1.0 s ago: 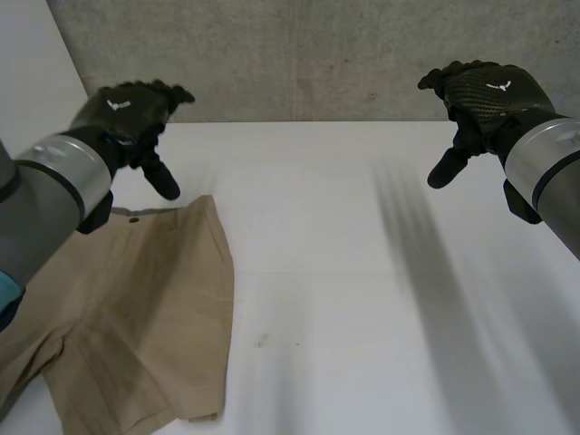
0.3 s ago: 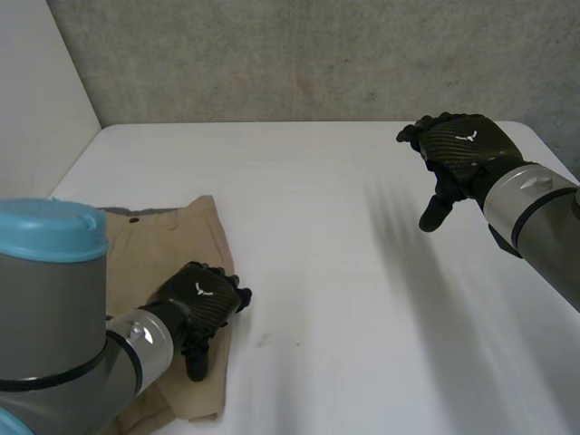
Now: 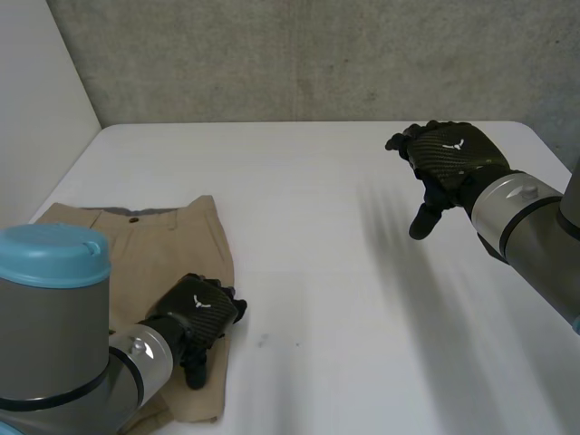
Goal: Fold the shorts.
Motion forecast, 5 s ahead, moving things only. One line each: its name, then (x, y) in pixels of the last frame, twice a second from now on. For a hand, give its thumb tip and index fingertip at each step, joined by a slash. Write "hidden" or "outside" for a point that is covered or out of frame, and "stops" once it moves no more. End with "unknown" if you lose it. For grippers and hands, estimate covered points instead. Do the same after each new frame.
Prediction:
khaki shorts: (122, 313) (122, 313) (122, 314) (133, 280) (154, 292) (173, 281) (311, 213) (317, 252) (309, 269) (308, 268) (296, 244)
left black-gloved robot hand: (196, 384)/(243, 308) (187, 374)/(229, 303) (175, 310)/(198, 265) (215, 216)/(242, 155) (226, 275)/(260, 214) (268, 216)/(291, 167) (270, 125)/(283, 84) (197, 185)/(199, 130) (219, 211)/(227, 140) (288, 272)/(311, 221) (276, 234)/(293, 186)
right black-gloved robot hand: (415, 235)/(387, 147) (411, 242)/(382, 156) (405, 247)/(376, 161) (408, 237)/(379, 151) (407, 238)/(377, 153) (409, 246)/(378, 163) (460, 208)/(448, 127) (470, 197)/(454, 110) (450, 215)/(426, 131) (448, 230)/(421, 149) (427, 254)/(401, 181)

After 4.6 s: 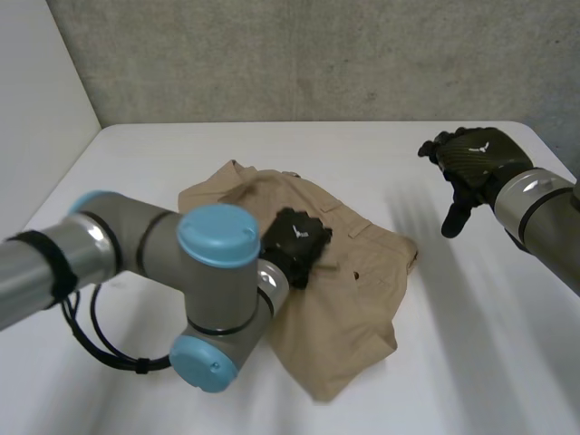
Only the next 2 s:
khaki shorts: (308, 267) (293, 238) (278, 209) (270, 180) (290, 151)
left black-gloved robot hand: (302, 284)/(327, 237) (269, 222)/(284, 174) (236, 160)/(241, 110) (206, 103)/(200, 52) (184, 62)/(169, 20)
right black-gloved robot hand: (448, 233)/(420, 153) (422, 260)/(396, 188) (397, 287)/(373, 223) (388, 285)/(367, 230) (448, 168)/(430, 128)

